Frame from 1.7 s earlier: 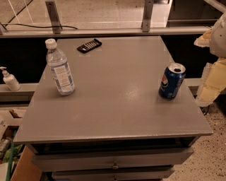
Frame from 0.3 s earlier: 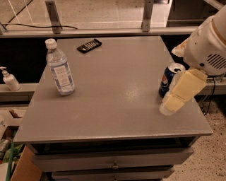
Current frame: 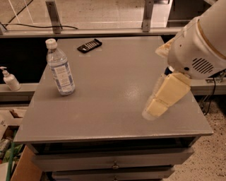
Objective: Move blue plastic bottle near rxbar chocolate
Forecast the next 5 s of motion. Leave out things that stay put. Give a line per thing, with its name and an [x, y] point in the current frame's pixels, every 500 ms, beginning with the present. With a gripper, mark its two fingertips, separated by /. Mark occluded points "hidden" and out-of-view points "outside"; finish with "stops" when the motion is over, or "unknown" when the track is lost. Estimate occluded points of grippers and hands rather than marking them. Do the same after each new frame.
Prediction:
robot gripper: [147, 116]/[157, 52] [127, 122]/[138, 51] [114, 122]/[126, 52] [105, 121]/[117, 59] [98, 117]/[112, 62] [92, 111]/[108, 63] [84, 105]/[102, 64] [81, 103]/[99, 61] [72, 95]/[93, 55] [63, 91]/[85, 53] [59, 87]/[74, 62]

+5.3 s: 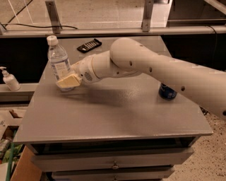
clear plastic bottle with blue label: [61, 66] [66, 58] [76, 47] [88, 41] [92, 39] [98, 36] [105, 32] [103, 30] [100, 29] [101, 32] [101, 34]
robot gripper: [58, 84]/[66, 69] [64, 76]/[72, 63] [74, 65]/[81, 53] [85, 59]/[93, 47] [89, 57]/[97, 45] [95, 53]/[103, 42] [101, 48]/[108, 38] [100, 45]/[107, 35] [97, 45]/[104, 35] [98, 46]/[104, 37] [97, 48]/[104, 38]

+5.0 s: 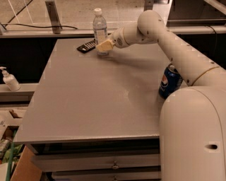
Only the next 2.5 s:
robot gripper: [97, 48]/[104, 38] [97, 49]/[105, 39] [96, 53]/[109, 36] [99, 54]/[118, 34] [107, 50]/[127, 30] [112, 46]/[134, 26]

